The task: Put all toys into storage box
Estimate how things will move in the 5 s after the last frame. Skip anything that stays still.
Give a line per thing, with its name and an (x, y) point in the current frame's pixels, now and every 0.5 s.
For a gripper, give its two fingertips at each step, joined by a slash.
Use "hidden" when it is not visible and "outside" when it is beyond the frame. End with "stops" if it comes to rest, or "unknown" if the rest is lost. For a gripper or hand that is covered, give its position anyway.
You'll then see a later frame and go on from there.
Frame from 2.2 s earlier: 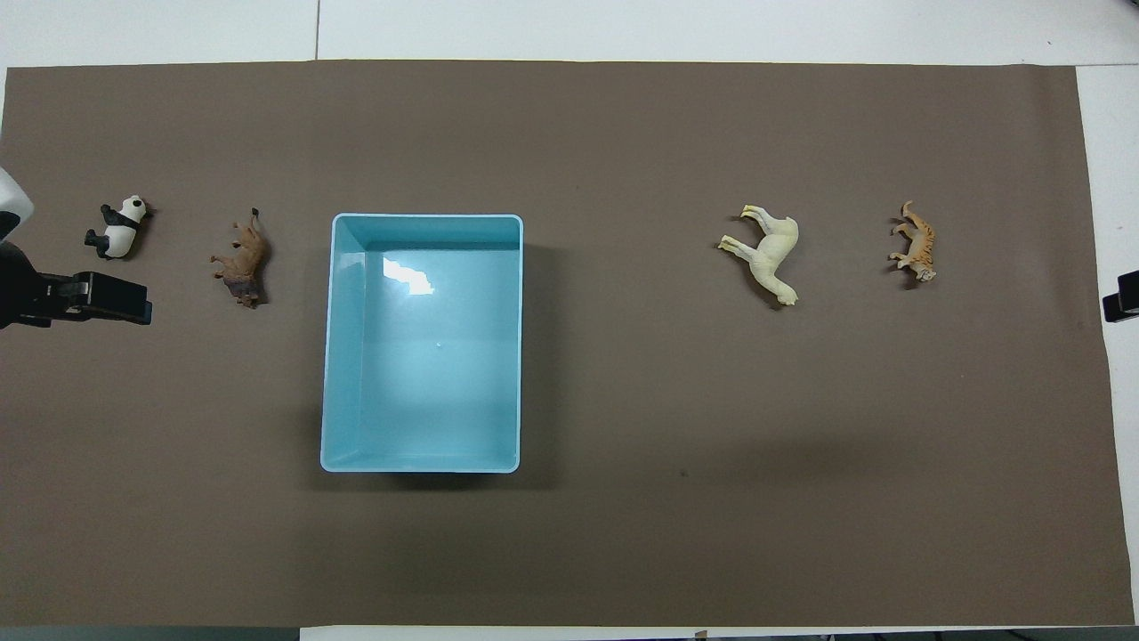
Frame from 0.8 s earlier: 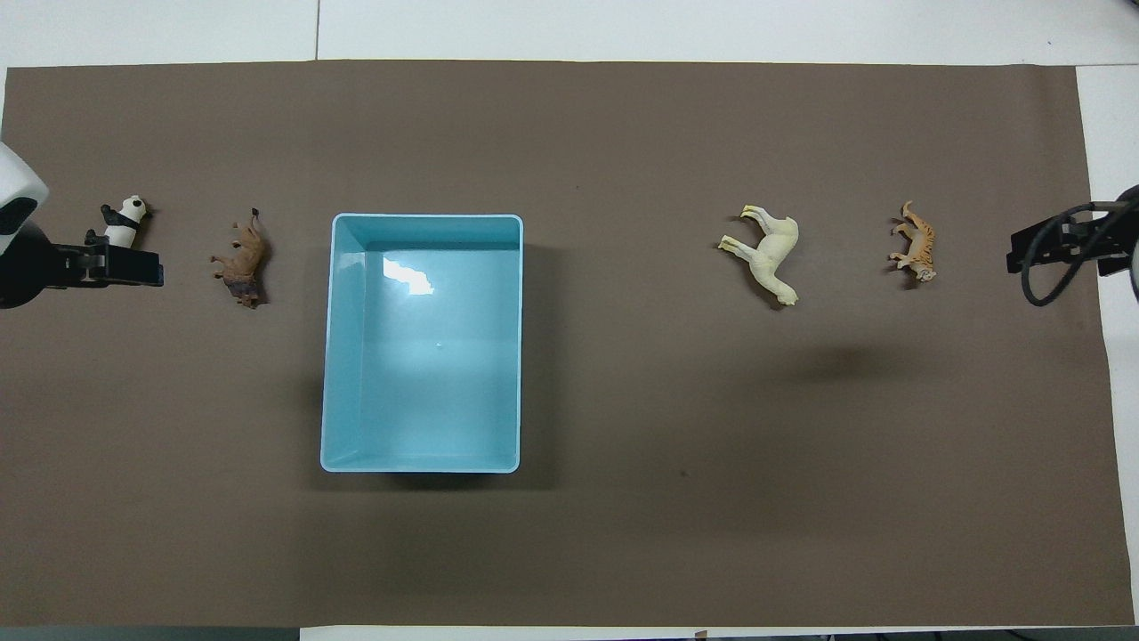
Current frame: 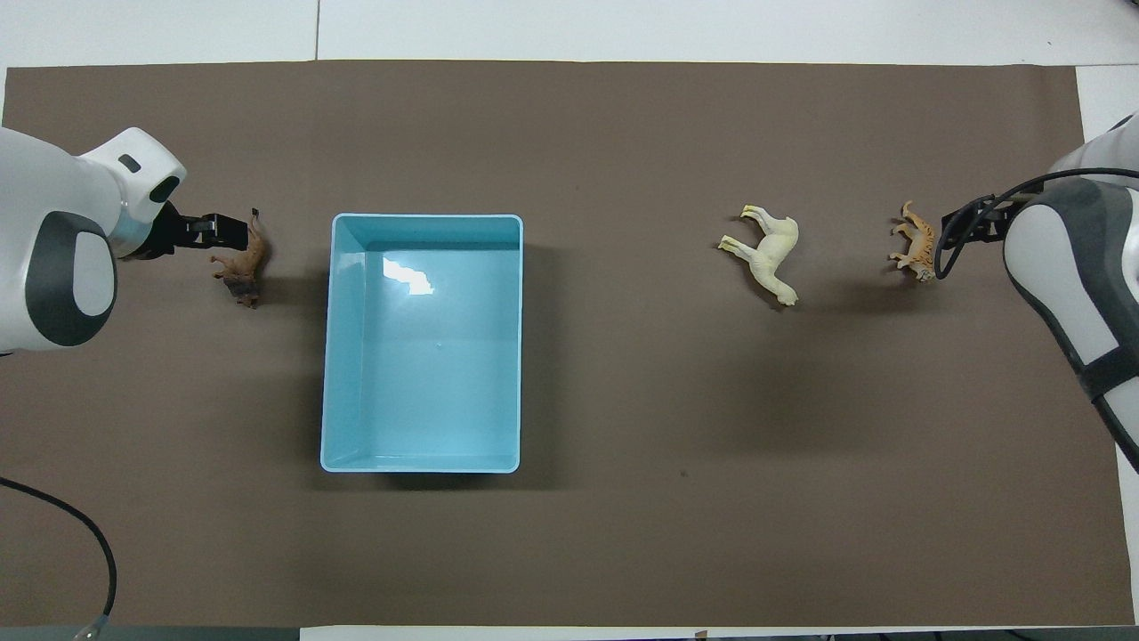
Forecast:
brown toy lion: (242, 262) (242, 262) (242, 262) (242, 262) (239, 263) (224, 259) (227, 241) (312, 255) (416, 307) (414, 303) hidden
orange toy tiger: (917, 244) (917, 244) (917, 244) (914, 243) (915, 240) (952, 235) (1000, 229) (1008, 224) (925, 234) (702, 263) hidden
robot's left gripper: (248, 229)/(183, 234) (248, 232)/(185, 233) (253, 250)/(191, 250) (257, 253)/(195, 253) (252, 255)/(215, 255) (238, 251)/(218, 251) (227, 209)/(205, 213) (399, 252)/(378, 262) (387, 253)/(328, 279) (243, 216)/(171, 230) (142, 222)/(73, 218)
robot's right gripper: (994, 241)/(926, 237) (959, 237)/(896, 234) (946, 242)/(886, 240) (922, 246)/(894, 245) (922, 247)/(900, 246) (973, 228)/(946, 227) (1018, 229)/(988, 229) (1020, 226)/(989, 226) (956, 221)/(926, 221) (729, 234)/(698, 228) (544, 272)/(513, 264)

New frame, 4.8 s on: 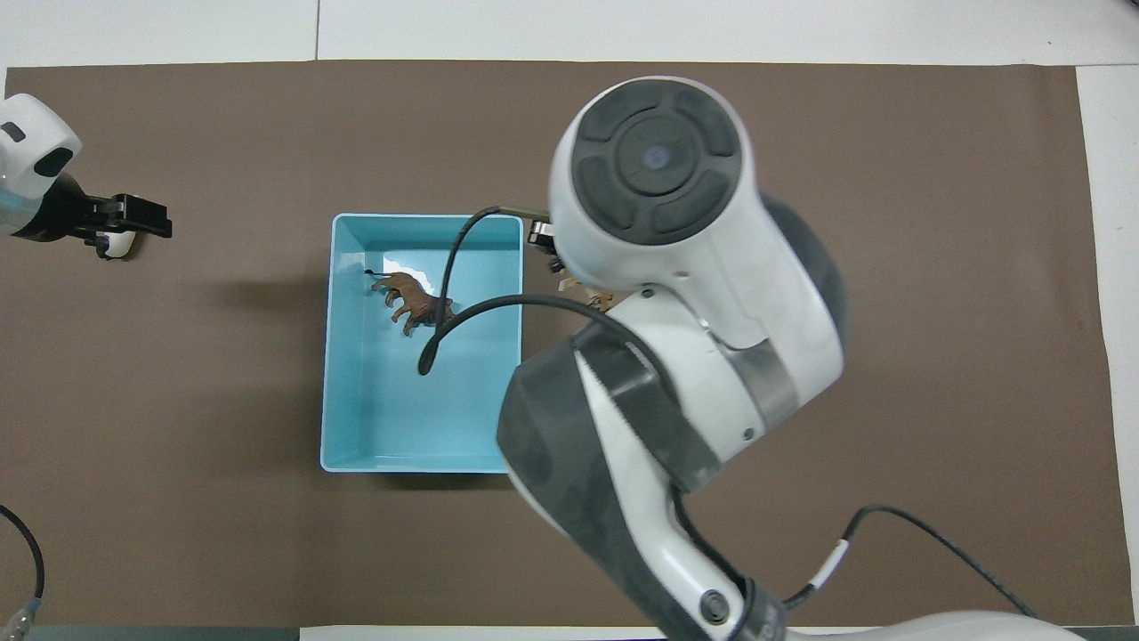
toy panda: (117, 228) (117, 228) (117, 228) (117, 228) (117, 228) (121, 230) (151, 228) (180, 213) (298, 234) (361, 264) (384, 275)
orange toy tiger: (589, 278) hidden hidden hidden (481, 345) stops
cream toy llama: hidden (765, 253) (765, 253) (765, 253) hidden (765, 253) (765, 253) (765, 253) (770, 246) (767, 229) (639, 250)
robot's left gripper: (158, 226)/(85, 229) (141, 224)/(79, 216) (115, 220)/(51, 204) (118, 213)/(54, 194) (142, 221)/(81, 202) (144, 222)/(106, 210) (172, 218)/(135, 212) (204, 189)/(161, 192) (331, 213)/(287, 224) (394, 237)/(333, 257) (359, 214)/(288, 240)
robot's right gripper: (617, 262)/(586, 254) (477, 276)/(447, 268) (463, 299)/(408, 284) (591, 254)/(521, 220) (792, 194)/(728, 162) (801, 241)/(742, 214) (806, 248)/(749, 223) (792, 250)/(746, 230) (795, 241)/(765, 230) (812, 220)/(775, 209) (688, 244)/(650, 228)

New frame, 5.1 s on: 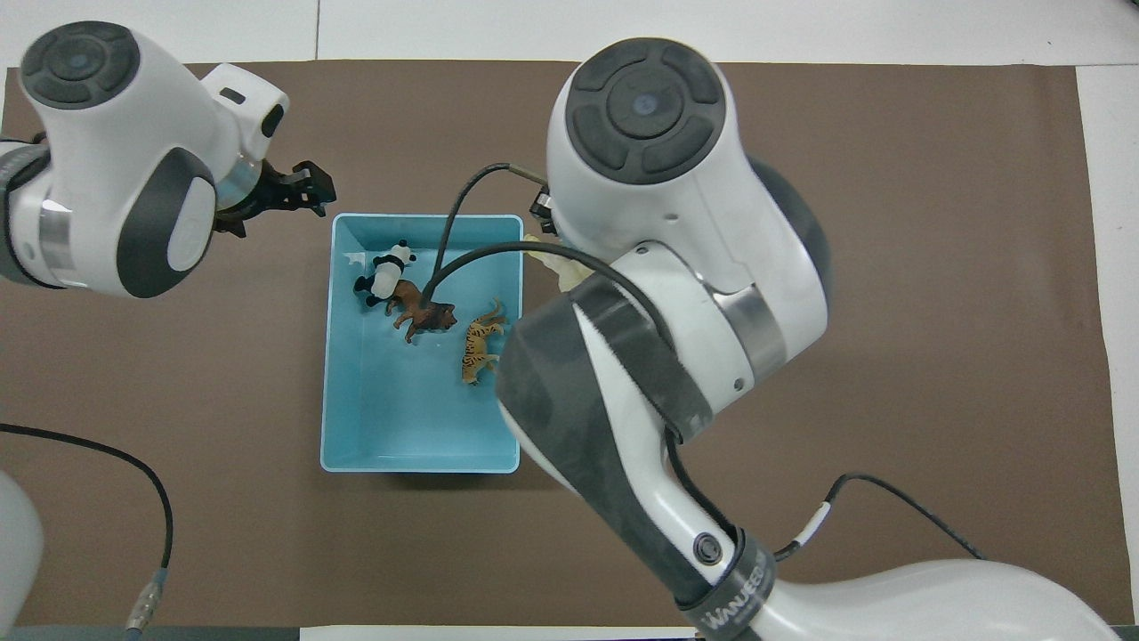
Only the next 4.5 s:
cream toy llama: (580, 264) (445, 330) hidden hidden (448, 352) stops
robot's left gripper: (318, 206)/(245, 227) (193, 211)/(107, 219) (187, 231)/(98, 238) (177, 265)/(85, 271) (169, 290)/(74, 295) (161, 284)/(65, 290) stops
robot's right gripper: (627, 261)/(589, 242) (474, 299)/(438, 277) (448, 323)/(399, 293) (516, 275)/(454, 227) (806, 158)/(739, 111) (986, 166)/(907, 158) (1128, 212)/(1039, 213) outside/(1075, 307) outside/(1088, 330) outside/(1104, 292)

